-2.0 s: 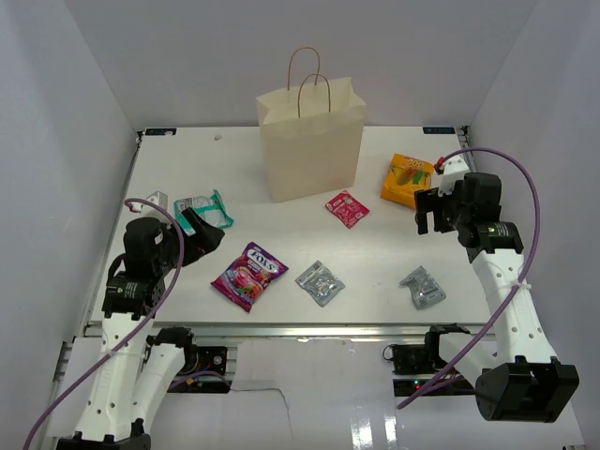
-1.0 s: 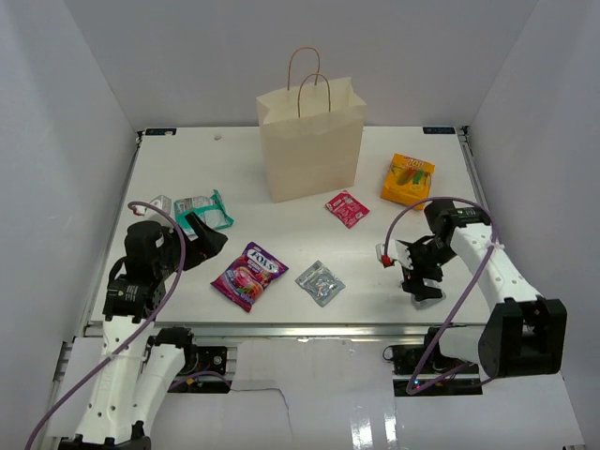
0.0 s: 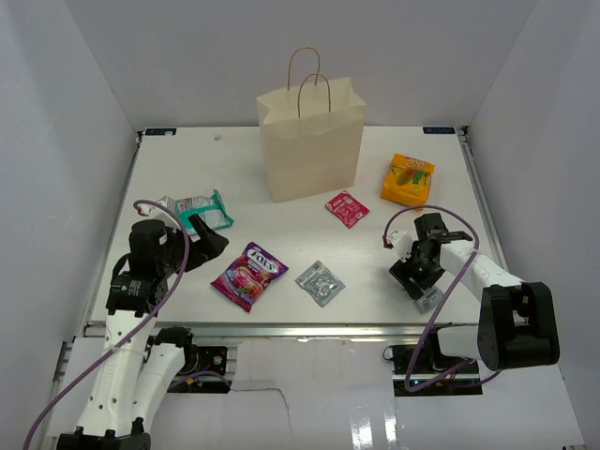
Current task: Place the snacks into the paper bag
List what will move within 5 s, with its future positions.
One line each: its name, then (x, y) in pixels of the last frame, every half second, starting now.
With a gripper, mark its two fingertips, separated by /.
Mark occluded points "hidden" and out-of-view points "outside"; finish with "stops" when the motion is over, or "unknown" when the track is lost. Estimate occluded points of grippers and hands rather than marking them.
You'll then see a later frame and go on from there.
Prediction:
silver foil snack packet: (423, 290) (418, 277) (385, 180) (350, 79) (337, 74) (335, 80) hidden hidden hidden hidden hidden
silver foil snack packet: (320, 283) (320, 283) (320, 283) (320, 283) (320, 283) (320, 283) (320, 283) (320, 283) (320, 283) (320, 274) (321, 261)
robot's left gripper: (202, 252)/(226, 240) (207, 251)/(231, 241) (221, 256)/(243, 246) (225, 258)/(245, 249) (227, 258)/(247, 249) (231, 258)/(250, 249) (237, 258)/(256, 250) (288, 274)/(316, 275) (305, 277)/(333, 288) (314, 277)/(334, 287) (320, 281)/(326, 284)
robot's right gripper: (412, 296)/(427, 280) (411, 285)/(414, 280) (372, 171)/(375, 166) (341, 72)/(346, 69) (332, 68)/(339, 64) (327, 77)/(343, 67) (325, 84)/(347, 70) (388, 161)/(407, 139) (383, 271)/(394, 247) stops

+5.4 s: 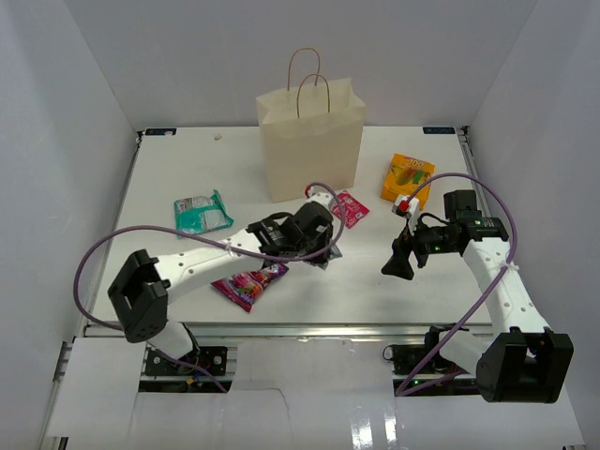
silver foil snack packet: (322, 251) (277, 116) (269, 92) hidden hidden hidden hidden hidden hidden hidden hidden
small red snack packet: (347, 209) (347, 209) (347, 209) (347, 209) (347, 209) (347, 209) (347, 209) (347, 209) (348, 211) (349, 210) (346, 173)
robot's left gripper: (322, 252)/(328, 253) (282, 120)/(288, 117) (271, 90)/(276, 87) (280, 88)/(283, 85) (279, 94)/(288, 87) (270, 97)/(288, 86) (219, 179)/(244, 174) (217, 238)/(238, 226) (220, 240)/(240, 227) (221, 243)/(241, 231) (223, 247)/(242, 235)
robot's right gripper: (381, 270)/(392, 248) (381, 269)/(391, 246) (379, 266)/(389, 244) (376, 264)/(386, 242) (374, 263)/(385, 242) (357, 244)/(374, 226) (347, 224)/(370, 212) (343, 215)/(367, 203) (347, 215)/(360, 208) (351, 223)/(354, 220) (351, 167)/(354, 162)

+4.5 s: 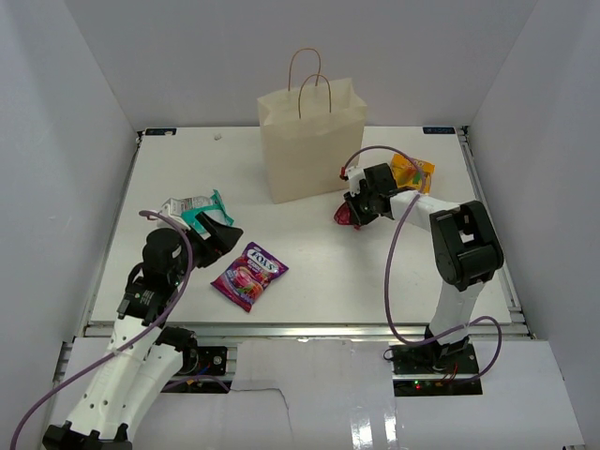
small red snack packet: (349, 213) (347, 182) (344, 88) (339, 79) (341, 84) hidden hidden hidden hidden hidden hidden
purple Fox's candy bag: (249, 276) (249, 276) (249, 276) (249, 276) (249, 276) (249, 276) (249, 276) (249, 276) (249, 272) (249, 265) (250, 239)
robot's left gripper: (221, 242)/(241, 230) (223, 247)/(242, 235) (223, 250)/(243, 238) (225, 253)/(244, 241) (226, 253)/(246, 242) (226, 253)/(246, 242) (224, 274)/(249, 261) (237, 254)/(264, 248) (240, 257)/(261, 257) (250, 258)/(253, 258) (253, 232)/(254, 231)
robot's right gripper: (352, 220)/(355, 218) (350, 185)/(353, 180) (350, 73)/(355, 69) (340, 90)/(345, 87) (338, 87)/(347, 82) (334, 93)/(349, 85) (381, 131)/(405, 107) (373, 259)/(384, 235) (371, 267)/(381, 244) stops

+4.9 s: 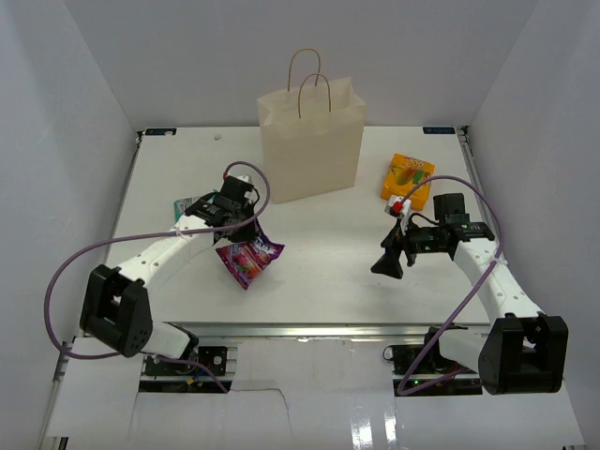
purple Fox's candy bag: (249, 255) (257, 150) (265, 96) (275, 78) (283, 71) hidden hidden hidden hidden hidden hidden
robot's left gripper: (253, 237)/(254, 237) (250, 155)/(251, 154) (251, 34)/(252, 33) (266, 44)/(267, 43) (275, 54)/(276, 53) (282, 67)/(297, 54) (228, 94)/(256, 84) (204, 222)/(229, 210) (205, 239)/(227, 223) (209, 243)/(231, 227) (209, 243)/(231, 226)
robot's right gripper: (371, 268)/(381, 245) (371, 269)/(380, 246) (372, 270)/(381, 247) (372, 270)/(381, 247) (372, 270)/(381, 247) (372, 270)/(381, 247) (374, 263)/(387, 244) (403, 191)/(431, 190) (425, 179)/(449, 189) (415, 185)/(430, 191) (416, 182)/(417, 182)

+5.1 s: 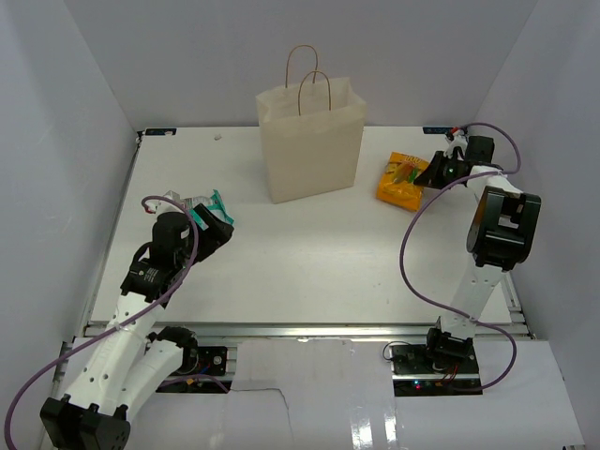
orange snack pouch: (404, 181) (409, 176) (382, 132) (354, 87) (338, 69) (331, 78) (323, 88) hidden hidden hidden hidden
robot's left gripper: (209, 243)/(231, 226) (208, 242)/(230, 226) (207, 241)/(229, 225) (207, 241)/(228, 225) (206, 240)/(228, 225) (207, 241)/(228, 225) (206, 241)/(228, 225) (208, 242)/(231, 226) (210, 231)/(236, 219) (220, 211)/(237, 207) (228, 206)/(228, 206)
robot's right gripper: (416, 182)/(417, 182) (420, 174)/(420, 174) (420, 121)/(421, 120) (370, 54)/(371, 53) (362, 60)/(363, 60) (362, 44)/(363, 44) (336, 67)/(337, 66) (330, 66)/(341, 53) (374, 117)/(394, 94) (372, 249)/(383, 229) (374, 250)/(385, 231)

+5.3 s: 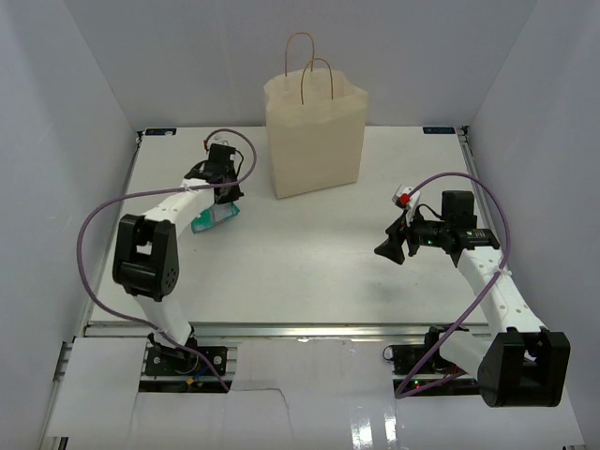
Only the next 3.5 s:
teal snack packet: (213, 208) (230, 141) (253, 67) (280, 72) (293, 87) hidden hidden hidden
robot's left gripper: (233, 197)/(233, 197) (237, 123)/(237, 123) (252, 21)/(252, 21) (290, 49)/(290, 49) (290, 65)/(303, 50) (225, 97)/(254, 94) (213, 225)/(239, 221) (212, 233)/(238, 228)
robot's right gripper: (374, 250)/(385, 231) (374, 249)/(385, 231) (374, 249)/(385, 231) (374, 249)/(384, 231) (374, 249)/(385, 231) (388, 226)/(410, 208) (402, 211)/(431, 197) (410, 209)/(441, 199)

